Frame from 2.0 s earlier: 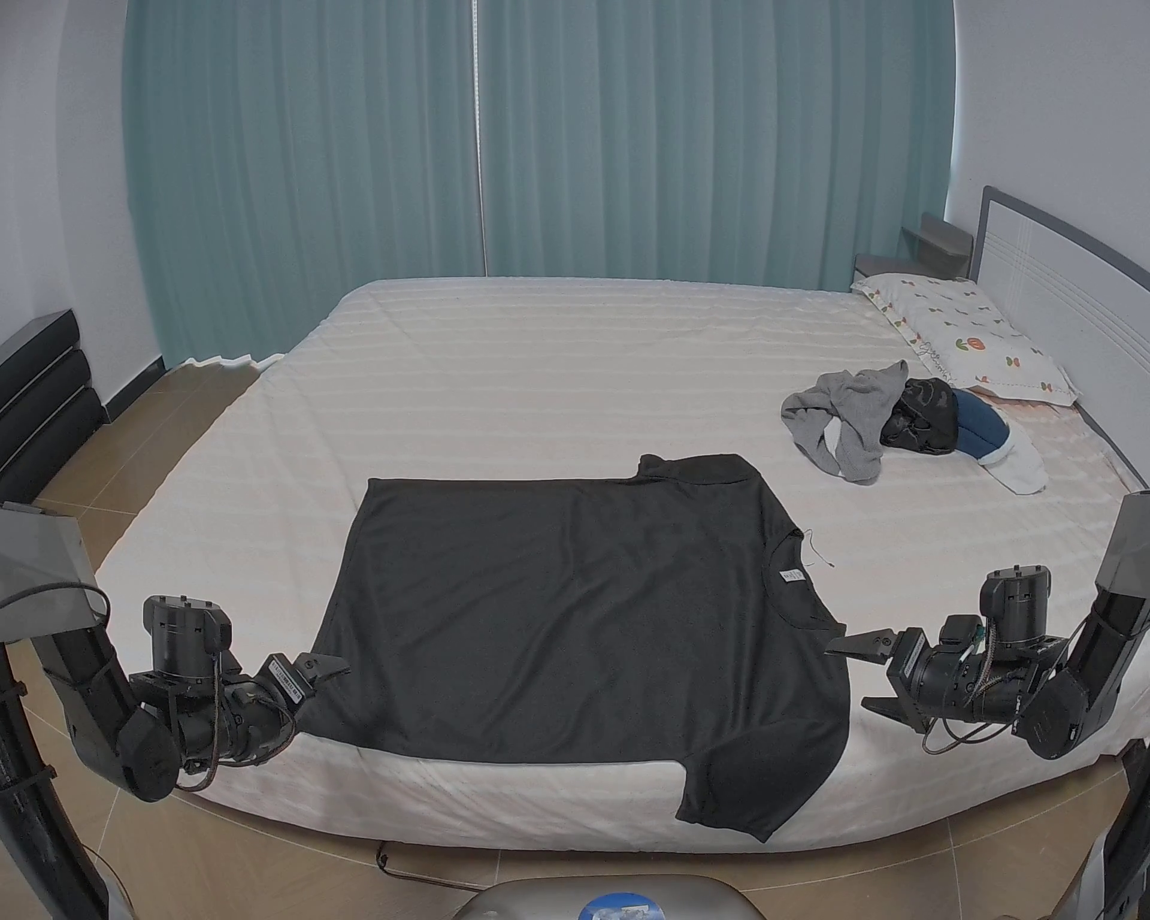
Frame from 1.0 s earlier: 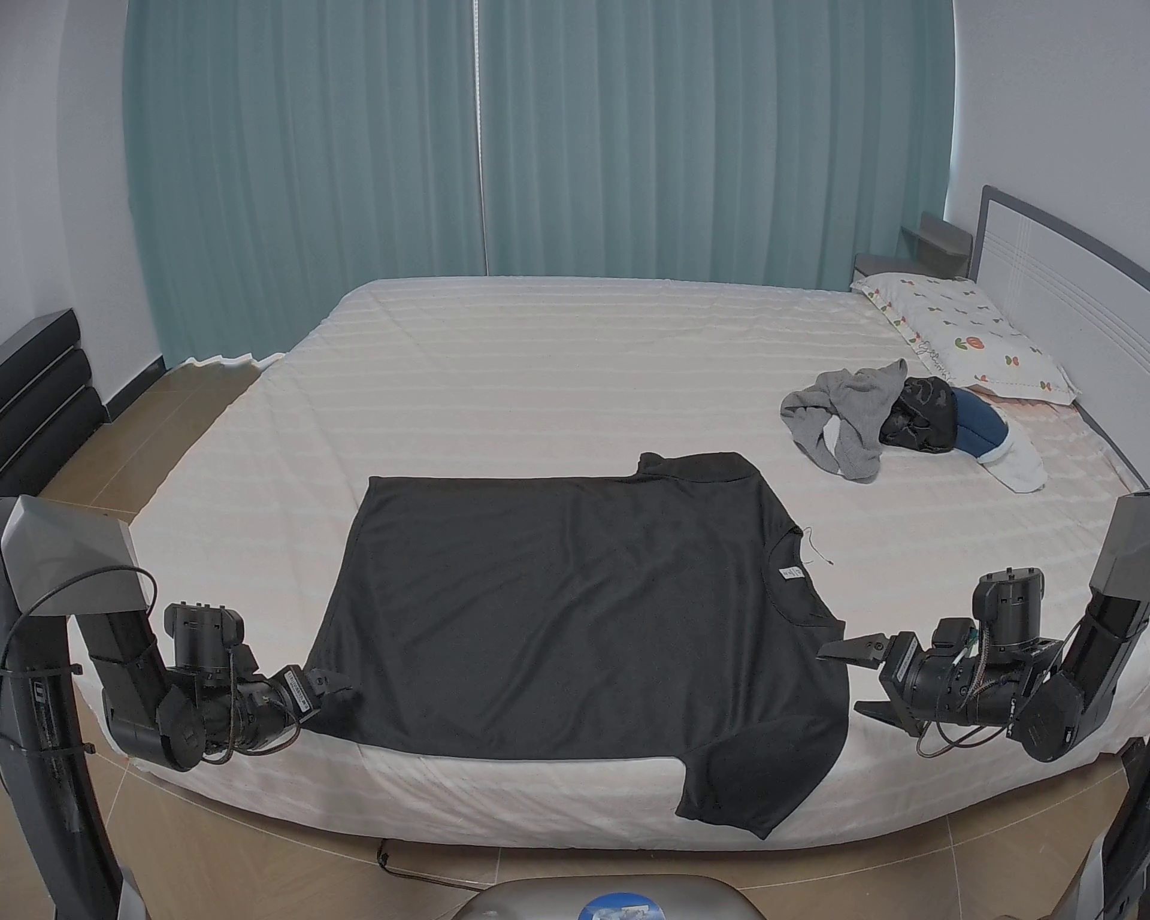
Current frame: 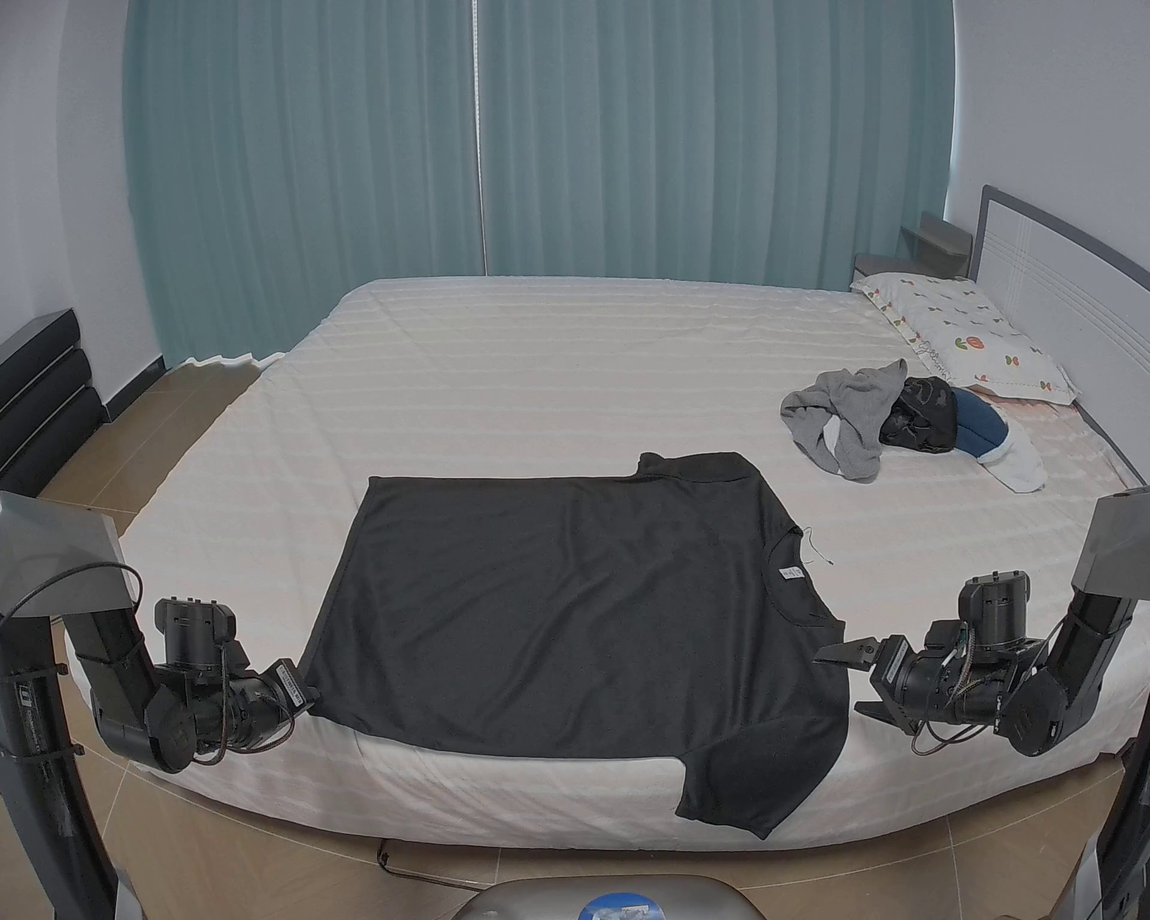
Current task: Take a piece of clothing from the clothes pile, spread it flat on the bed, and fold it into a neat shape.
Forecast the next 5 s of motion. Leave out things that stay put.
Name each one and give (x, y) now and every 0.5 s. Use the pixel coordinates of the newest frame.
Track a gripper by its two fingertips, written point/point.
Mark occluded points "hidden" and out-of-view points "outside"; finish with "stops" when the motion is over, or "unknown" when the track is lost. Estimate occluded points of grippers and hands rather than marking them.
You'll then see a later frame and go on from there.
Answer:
robot's left gripper: (314, 698)/(317, 695) (315, 701)/(318, 699) (316, 703)/(319, 700) (317, 698)/(319, 695) (317, 697)/(320, 694) (317, 698)/(320, 695) (317, 698)/(320, 695) (317, 699)/(319, 696) (308, 699)/(311, 696) (302, 715)/(305, 713) (301, 741)/(305, 739)
robot's right gripper: (822, 648)/(861, 696) (820, 656)/(862, 700) (831, 671)/(833, 674) (832, 612)/(834, 615) (816, 584)/(846, 618) (810, 653)/(850, 691) (790, 678)/(832, 711) (812, 697)/(815, 699) (842, 711)/(845, 713) (868, 741)/(870, 742) (884, 759)/(886, 761)

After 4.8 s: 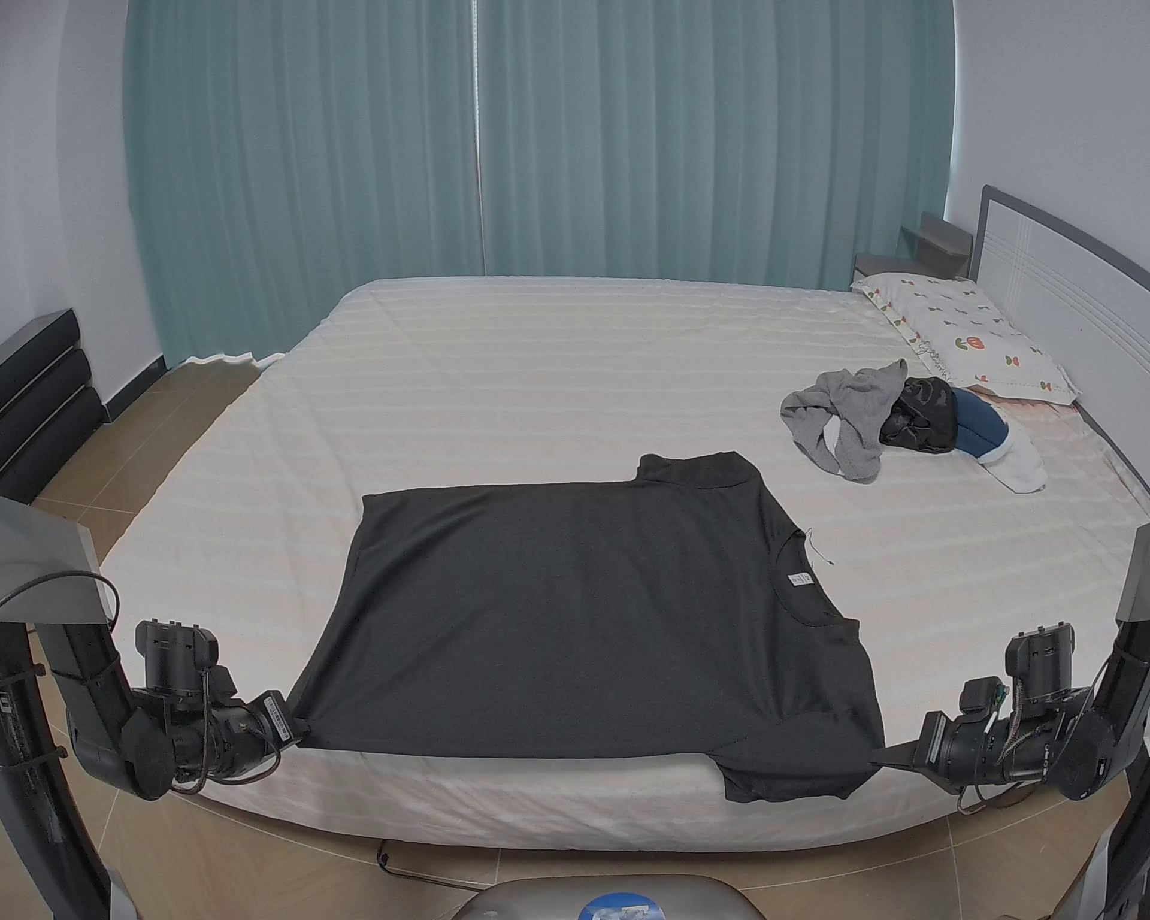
black T-shirt: (598, 627) (600, 643) (602, 658) (603, 669) (605, 680) (606, 677) (607, 652) (605, 639) stops
robot's left gripper: (301, 731)/(304, 729) (299, 758)/(303, 757) (295, 781)/(299, 780) (291, 806)/(296, 806) (286, 825)/(290, 826) (284, 812)/(288, 813) (287, 730)/(292, 728) (287, 677)/(291, 675) (287, 677)/(291, 674) (288, 676)/(293, 674) (298, 662)/(302, 660)
robot's right gripper: (877, 751)/(879, 752) (888, 769)/(891, 771) (894, 781)/(897, 782) (901, 798)/(903, 799) (905, 804)/(907, 804) (909, 797)/(912, 797) (918, 724)/(921, 724) (909, 667)/(911, 668) (904, 659)/(907, 660) (895, 657)/(897, 658) (886, 645)/(889, 646)

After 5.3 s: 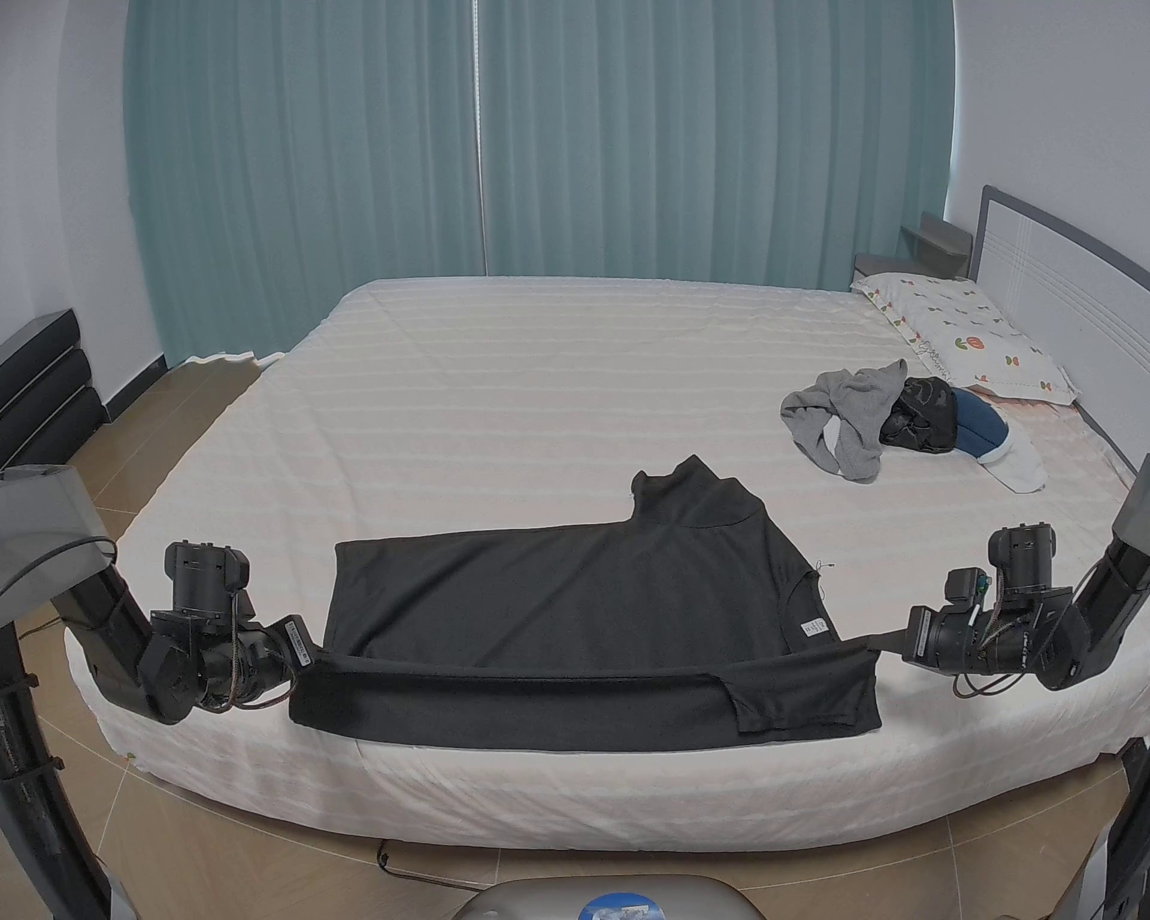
black T-shirt: (600, 632) (600, 629) (600, 629) (601, 638) (602, 656) stops
robot's left gripper: (307, 653)/(311, 651) (323, 643)/(327, 641) (303, 659)/(358, 620) (285, 633)/(328, 577) (293, 655)/(337, 599) (326, 703)/(380, 652) (324, 684)/(375, 630) (310, 662)/(353, 602) (295, 661)/(341, 608) (309, 676)/(357, 631) (325, 664)/(328, 661)
robot's right gripper: (870, 633)/(873, 634) (836, 619)/(839, 620) (811, 601)/(857, 630) (820, 567)/(852, 619) (821, 584)/(852, 636) (817, 590)/(848, 641) (812, 592)/(843, 642) (811, 594)/(842, 644) (820, 592)/(853, 639) (826, 595)/(862, 638) (825, 605)/(864, 644)

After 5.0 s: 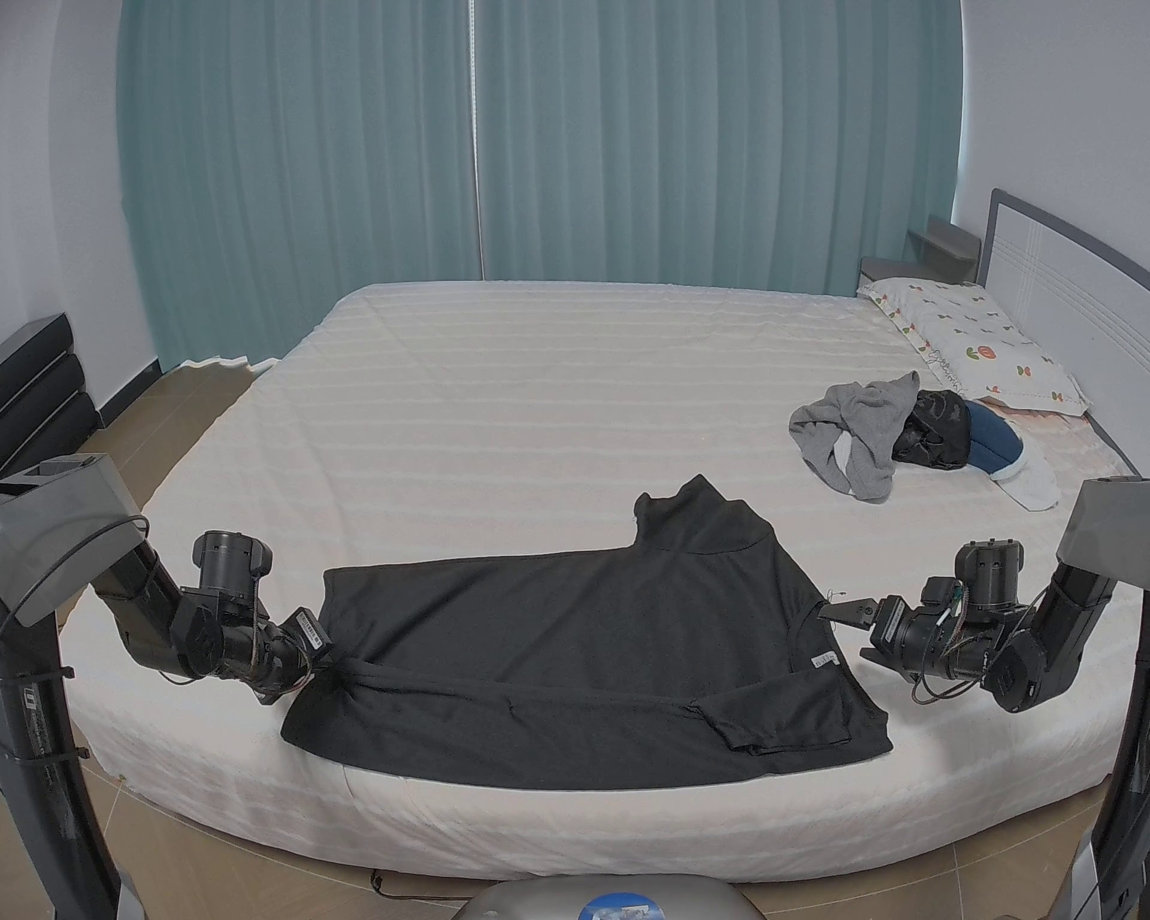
robot's left gripper: (325, 664)/(328, 661) (318, 655)/(324, 648) (303, 651)/(351, 600) (317, 637)/(367, 597) (323, 654)/(374, 620) (317, 645)/(367, 610) (334, 642)/(348, 632) (324, 637)/(326, 635) (314, 625)/(317, 623) stops
robot's right gripper: (825, 605)/(864, 644) (824, 608)/(863, 647) (824, 608)/(862, 647) (823, 609)/(861, 647) (823, 609)/(862, 648) (823, 609)/(861, 648) (823, 609)/(862, 648) (825, 610)/(863, 649) (825, 606)/(864, 643) (805, 620)/(845, 650) (795, 641)/(835, 664)

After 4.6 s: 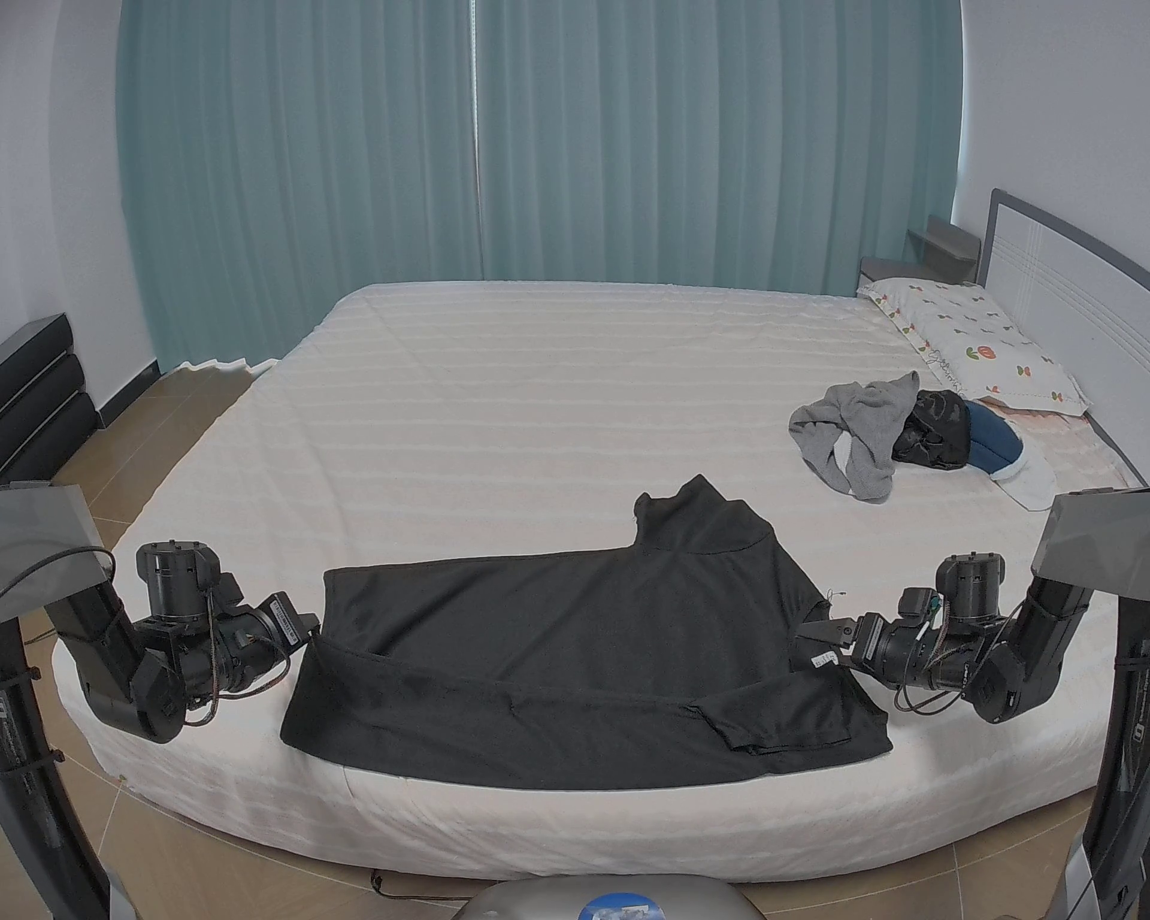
robot's left gripper: (313, 623)/(316, 621) (313, 622)/(316, 620) (312, 624)/(315, 621) (295, 634)/(298, 632) (270, 644)/(273, 641) (250, 657)/(253, 655) (239, 675)/(242, 673) (238, 704)/(241, 702) (251, 687)/(254, 685) (275, 687)/(278, 685) (294, 689)/(297, 687)
robot's right gripper: (802, 625)/(843, 653) (801, 648)/(831, 663) (829, 644)/(832, 645) (851, 616)/(854, 617) (879, 627)/(881, 628) (898, 636)/(900, 638) (910, 655)/(912, 656) (910, 683)/(912, 684) (889, 667)/(892, 668) (861, 668)/(864, 669) (847, 657)/(849, 659)

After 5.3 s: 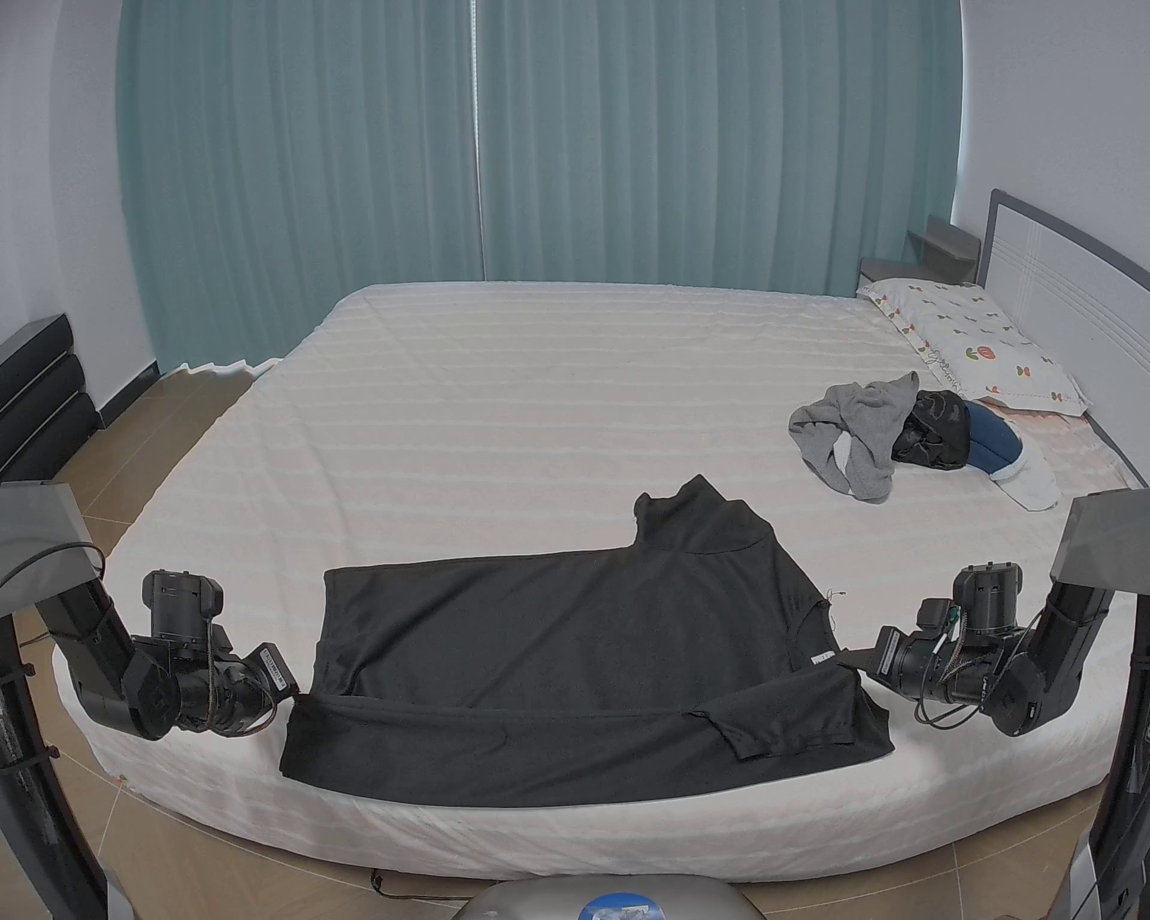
black T-shirt: (597, 670) (597, 670) (597, 670) (597, 677) (598, 695) (599, 712) (600, 722) stops
robot's left gripper: (292, 691)/(295, 688) (295, 699)/(298, 697) (275, 717)/(326, 673) (265, 681)/(304, 623) (266, 683)/(306, 625) (267, 663)/(306, 606) (289, 612)/(333, 560) (307, 630)/(355, 589) (319, 604)/(323, 601) (310, 595)/(312, 592) (309, 597)/(312, 594)
robot's right gripper: (844, 649)/(846, 650) (837, 653)/(839, 655) (814, 637)/(858, 666) (828, 599)/(862, 642) (828, 599)/(862, 642) (827, 598)/(861, 641) (826, 604)/(861, 647) (827, 610)/(862, 653) (817, 597)/(853, 639) (778, 537)/(824, 570) (743, 519)/(793, 538)

